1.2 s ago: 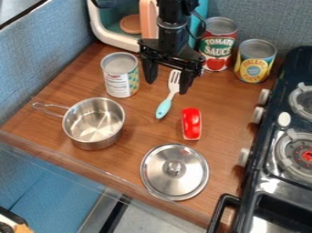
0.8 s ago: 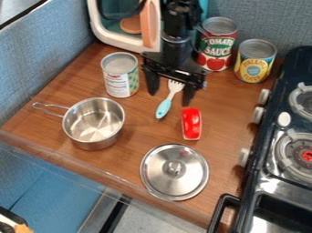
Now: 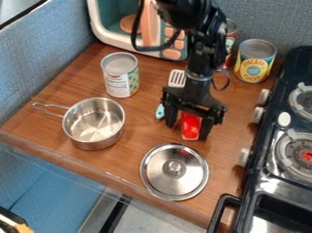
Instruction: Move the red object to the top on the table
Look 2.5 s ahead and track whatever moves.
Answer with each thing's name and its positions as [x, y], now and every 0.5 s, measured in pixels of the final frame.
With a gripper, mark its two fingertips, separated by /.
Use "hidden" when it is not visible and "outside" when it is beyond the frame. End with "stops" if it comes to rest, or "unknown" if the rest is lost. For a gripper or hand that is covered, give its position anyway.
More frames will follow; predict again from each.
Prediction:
red and white toy sushi: [192, 124] [198, 113] [206, 91] [210, 81] [208, 83] [207, 85]
black robot gripper: [170, 127]/[202, 140] [184, 120]/[207, 128] [194, 97]/[215, 106] [196, 86]/[219, 94] [192, 84]/[220, 92] [189, 83]/[220, 91]

